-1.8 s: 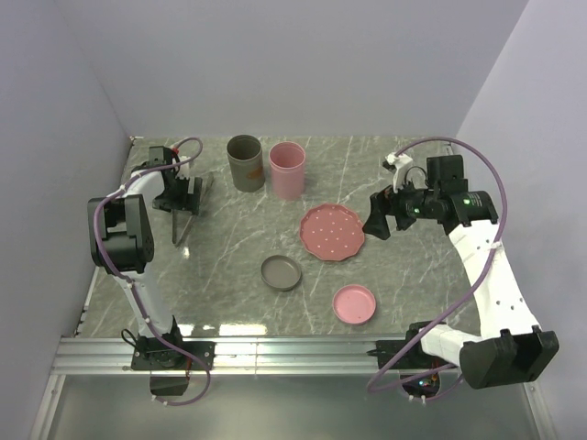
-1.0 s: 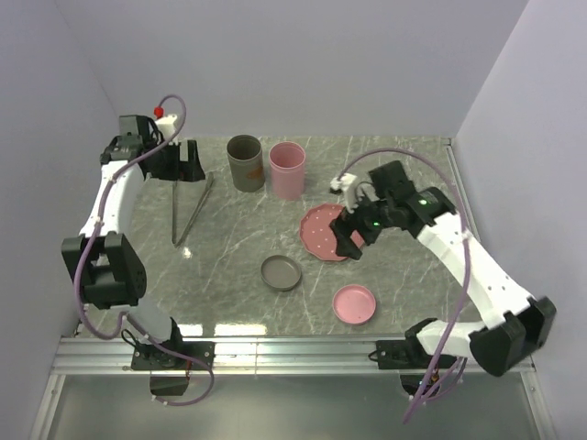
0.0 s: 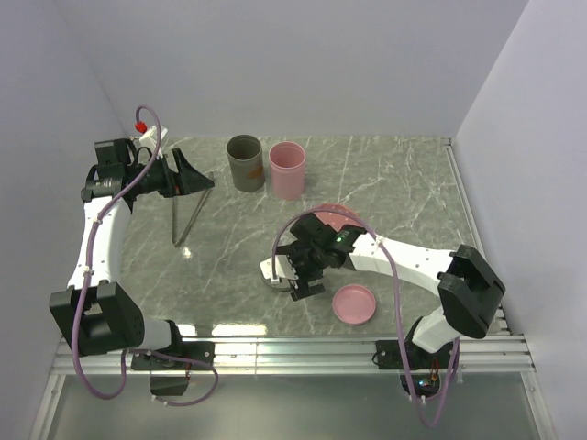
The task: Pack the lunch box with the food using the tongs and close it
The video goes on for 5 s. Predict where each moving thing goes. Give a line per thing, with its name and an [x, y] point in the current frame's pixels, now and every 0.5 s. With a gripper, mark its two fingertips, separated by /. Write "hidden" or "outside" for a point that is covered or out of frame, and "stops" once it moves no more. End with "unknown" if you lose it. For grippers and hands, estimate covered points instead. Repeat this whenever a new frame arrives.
grey lid with brown strap: [281, 272] [281, 272] [280, 269] [272, 218] [275, 177] [280, 161] [281, 163] [280, 166] [278, 165] [254, 141] [237, 135]
robot's left gripper: [196, 185]/[213, 183] [196, 187]/[212, 186] [196, 188]/[213, 187] [200, 176]/[214, 181] [211, 146]/[220, 157] [239, 143]/[242, 149] [263, 155]/[268, 160] [268, 158]/[272, 162] [271, 162]/[271, 162] [248, 126]/[248, 126] [232, 125]/[232, 125]
robot's right gripper: [300, 293]/[288, 264] [298, 293]/[289, 278] [290, 285]/[290, 285] [267, 254]/[267, 254] [277, 178]/[277, 178] [287, 155]/[287, 155] [289, 152]/[289, 152] [285, 155]/[285, 155] [289, 154]/[280, 162] [295, 157]/[297, 165] [323, 168]/[341, 165]

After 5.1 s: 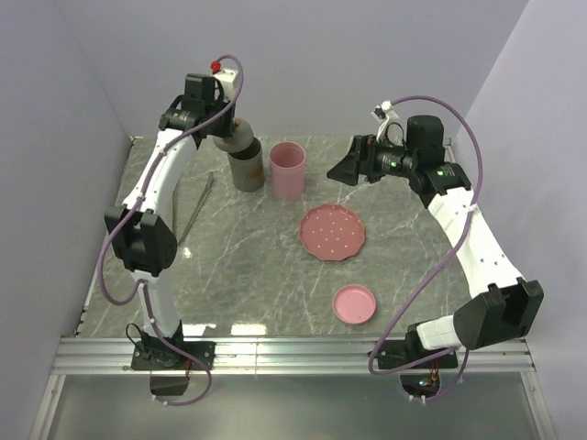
grey lid with brown strap: [233, 135] [239, 147] stops
robot's left gripper: [233, 128]/[233, 128] [239, 140]/[239, 140] [241, 139]/[241, 139] [244, 141]/[244, 141] [246, 144]/[246, 144] [245, 144]/[245, 144] [242, 143]/[247, 144] [235, 136]/[249, 140] [215, 127]/[238, 133] [257, 211]/[262, 238] [315, 294]/[302, 317]
robot's right gripper: [328, 173]/[347, 168] [337, 175]/[357, 167] [337, 181]/[357, 174] [339, 181]/[358, 174] [341, 181]/[360, 175] [343, 181]/[361, 175] [343, 181]/[361, 176] [346, 187]/[365, 180] [367, 230]/[386, 209] [369, 253]/[389, 235] [367, 238]/[388, 226]

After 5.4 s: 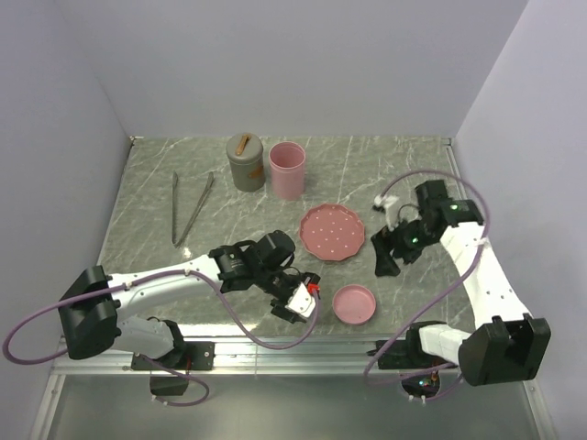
pink lid with brown strap: [354, 303] [354, 303] [354, 303] [357, 307] [333, 252] [333, 227] [331, 185] [336, 164] [326, 141] stops
robot's left gripper: [319, 299]/[306, 321] [319, 295]/[306, 320] [316, 294]/[304, 320] [314, 293]/[304, 320] [310, 248]/[310, 276] [300, 180]/[307, 208] [300, 160]/[307, 173] [282, 146]/[290, 162] [285, 141]/[289, 144] [305, 135]/[307, 136] [303, 136]/[305, 137]
robot's right gripper: [376, 274]/[393, 257] [369, 288]/[382, 272] [365, 295]/[370, 286] [366, 293]/[366, 293] [340, 241]/[340, 241] [333, 217]/[333, 217] [332, 174]/[332, 174] [339, 157]/[339, 157] [324, 137]/[324, 137] [314, 133]/[314, 133] [317, 132]/[317, 132]

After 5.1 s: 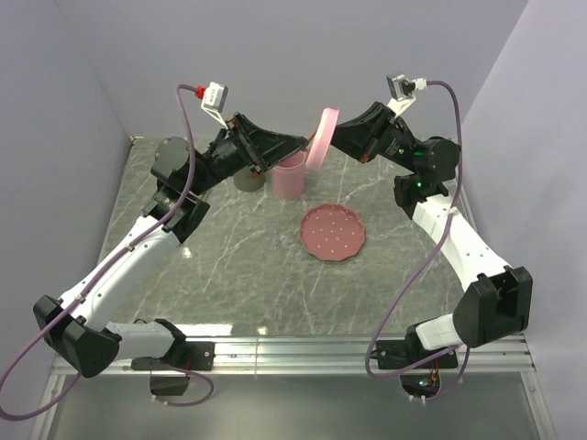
pink lid with brown strap: [321, 139] [323, 141] [326, 145] [311, 139] [296, 128] [284, 141] [282, 149] [286, 152] stops
robot's left gripper: [304, 139]/[306, 139] [310, 144]/[311, 145] [313, 146]/[313, 147] [300, 142]/[300, 142] [291, 118]/[291, 118] [283, 139]/[283, 139] [281, 147]/[281, 147] [285, 152]/[285, 152] stops
robot's right gripper: [319, 132]/[319, 132] [317, 131]/[317, 131] [317, 132]/[317, 132] [315, 141]/[318, 131] [349, 151]/[362, 143] [363, 164]/[379, 157] [362, 172]/[376, 166] [361, 174]/[375, 168] [360, 178]/[374, 173] [359, 183]/[372, 179] [358, 184]/[371, 181]

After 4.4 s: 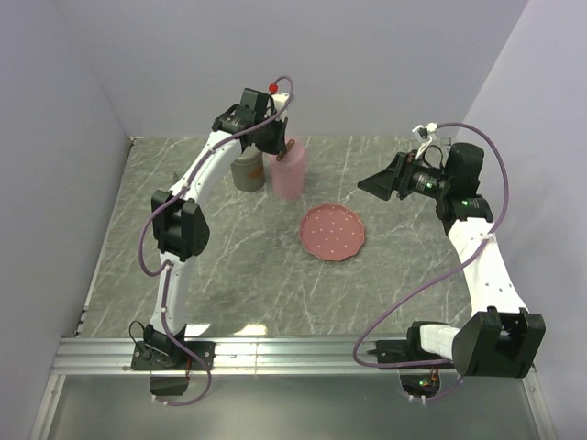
robot's left gripper: [286, 152]/[286, 152] [287, 149]/[288, 149] [288, 149]/[288, 149] [287, 152]/[288, 152] [283, 148]/[292, 151] [282, 131]/[295, 137] [289, 142]/[300, 148] [286, 143]/[298, 150] [285, 140]/[298, 149] [320, 161]/[326, 176] [308, 173]/[311, 187]
robot's right gripper: [359, 183]/[372, 178] [358, 184]/[371, 181] [358, 185]/[371, 182] [358, 187]/[370, 184] [357, 190]/[369, 188] [357, 191]/[368, 188] [356, 194]/[368, 192] [356, 195]/[368, 192] [356, 195]/[368, 192] [377, 189]/[390, 190] [390, 189]/[402, 192]

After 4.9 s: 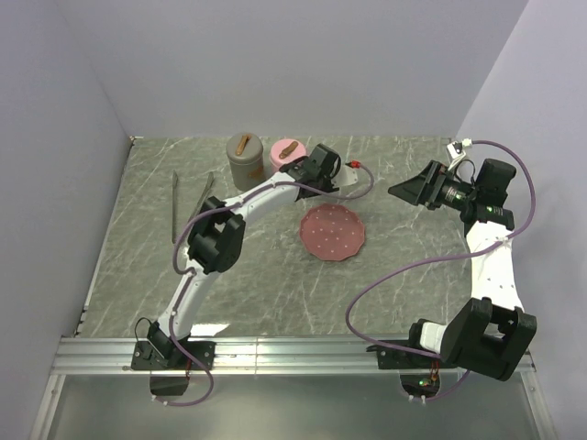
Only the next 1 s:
robot's left gripper: [309, 172]/[312, 187] [301, 168]/[304, 181] [318, 150]/[334, 177]

